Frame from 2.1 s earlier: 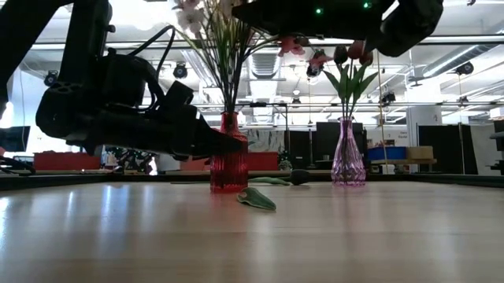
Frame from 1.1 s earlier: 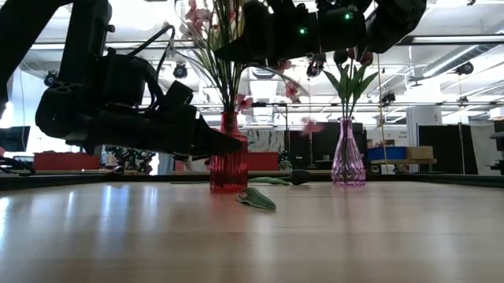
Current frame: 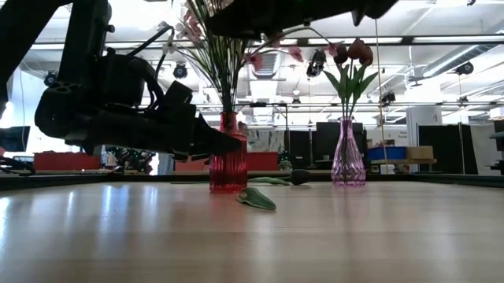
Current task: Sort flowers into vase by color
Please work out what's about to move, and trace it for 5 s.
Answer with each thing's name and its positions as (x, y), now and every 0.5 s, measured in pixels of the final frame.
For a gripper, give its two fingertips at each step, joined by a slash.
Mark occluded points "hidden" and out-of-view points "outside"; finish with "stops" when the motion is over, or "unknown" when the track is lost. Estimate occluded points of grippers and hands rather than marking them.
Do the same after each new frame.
pink flower bunch with long green leaves: (238, 52) (234, 57) (233, 66) (233, 66) (236, 61) (240, 60) stops
robot's left gripper: (234, 150)/(239, 147) (233, 151)/(239, 147) (233, 151)/(238, 148) (232, 151)/(238, 148) (232, 152)/(238, 147) (232, 151)/(239, 146) (233, 151)/(240, 145) (231, 154)/(238, 146) (196, 135)/(198, 122) (193, 131)/(200, 126) (191, 147)/(197, 151)
robot's right gripper: (210, 26)/(216, 31) (213, 49)/(213, 49) (225, 76)/(225, 76) (225, 73)/(226, 73) (227, 52)/(235, 58) outside outside outside outside outside outside

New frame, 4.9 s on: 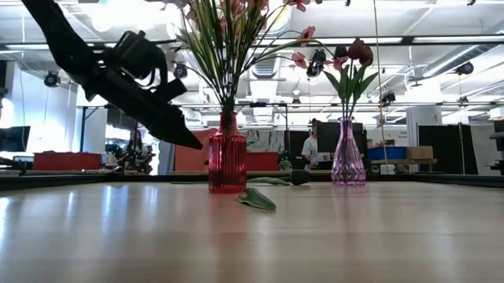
dark purple tulip: (266, 180) (266, 180) (266, 180) (266, 180) (255, 172) (225, 129) (206, 69) hidden hidden hidden hidden
robot's left gripper: (196, 143)/(201, 147) (195, 138)/(201, 140) (208, 170)/(210, 174) (207, 180)/(208, 183) (205, 182)/(205, 182) (205, 140)/(205, 140) (191, 65)/(191, 65) outside outside outside outside

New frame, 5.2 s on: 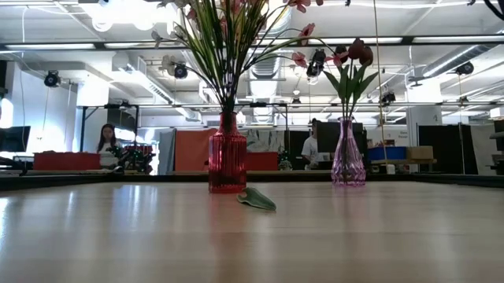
dark purple tulip: hidden hidden hidden (346, 6) (347, 18) (347, 31) (347, 35) (348, 37) (352, 36) (347, 38) (340, 45)
robot's right gripper: outside outside outside outside (338, 20)/(338, 20) (338, 36)/(338, 36) (335, 42)/(335, 42) (333, 41)/(342, 43) (337, 39)/(350, 43) (335, 37)/(335, 38) (325, 43)/(325, 43)

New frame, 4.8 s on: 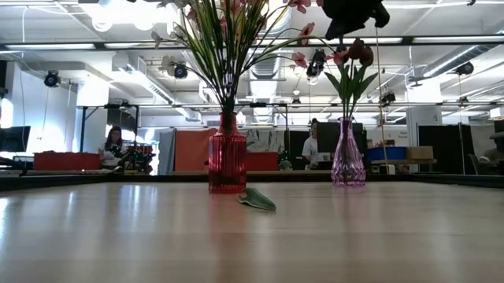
dark purple tulip: (342, 39) (338, 57) (337, 68) (336, 72) (336, 74) (337, 76) stops
robot's left gripper: outside outside outside outside outside outside outside outside outside outside (111, 3)/(111, 3)
robot's right gripper: (327, 38)/(328, 38) (321, 52)/(321, 52) (324, 63)/(324, 63) (324, 70)/(325, 70) (323, 69)/(324, 69) (318, 63)/(330, 62) (323, 24)/(337, 27) outside/(341, 4) outside outside outside

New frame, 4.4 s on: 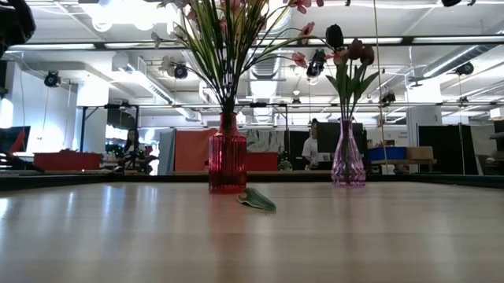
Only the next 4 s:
robot's left gripper: outside outside (119, 22)/(119, 22) (121, 46)/(121, 46) (122, 59)/(122, 59) (125, 71)/(125, 71) (126, 80)/(126, 80) (127, 87)/(127, 87) (127, 94)/(127, 94)
robot's right gripper: outside outside outside/(374, 15) (410, 38)/(391, 44) (448, 39)/(416, 48) (453, 9)/(420, 38) (484, 34)/(438, 46) (480, 68)/(434, 76) (479, 72)/(434, 78)

